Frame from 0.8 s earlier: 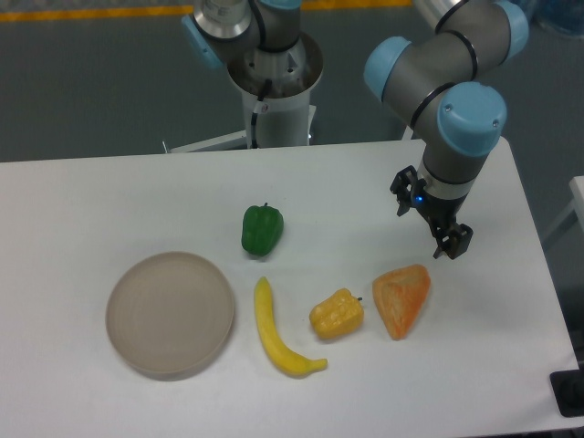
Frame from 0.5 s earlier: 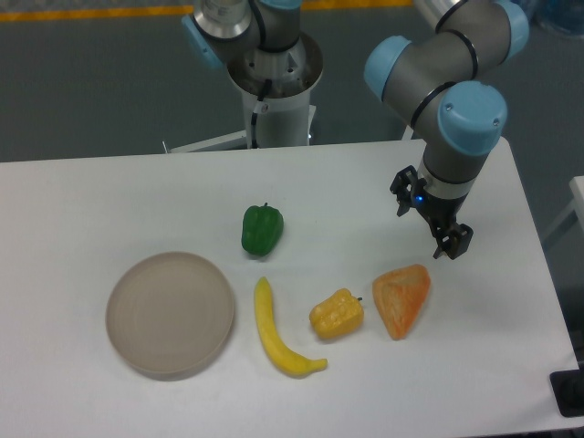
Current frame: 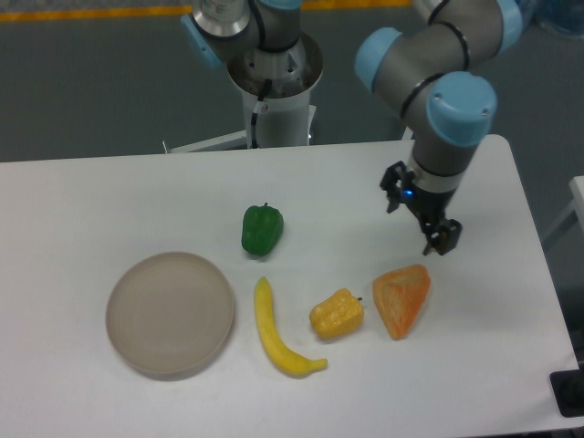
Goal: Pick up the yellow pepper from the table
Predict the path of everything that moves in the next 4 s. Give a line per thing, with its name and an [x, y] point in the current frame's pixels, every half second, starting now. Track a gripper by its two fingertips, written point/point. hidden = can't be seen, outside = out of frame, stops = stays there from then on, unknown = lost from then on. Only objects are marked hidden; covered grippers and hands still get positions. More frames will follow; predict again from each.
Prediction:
yellow pepper: [337, 315] [337, 315] [337, 315] [337, 315] [337, 315] [336, 315] [334, 315] [343, 308] [378, 276]
gripper: [434, 252]/[399, 214] [392, 254]/[358, 217] [375, 272]/[342, 235] [357, 290]/[325, 253] [355, 316]/[323, 280] [353, 324]/[322, 288] [348, 323]/[318, 289] [349, 316]/[333, 299] [389, 279]/[372, 263]

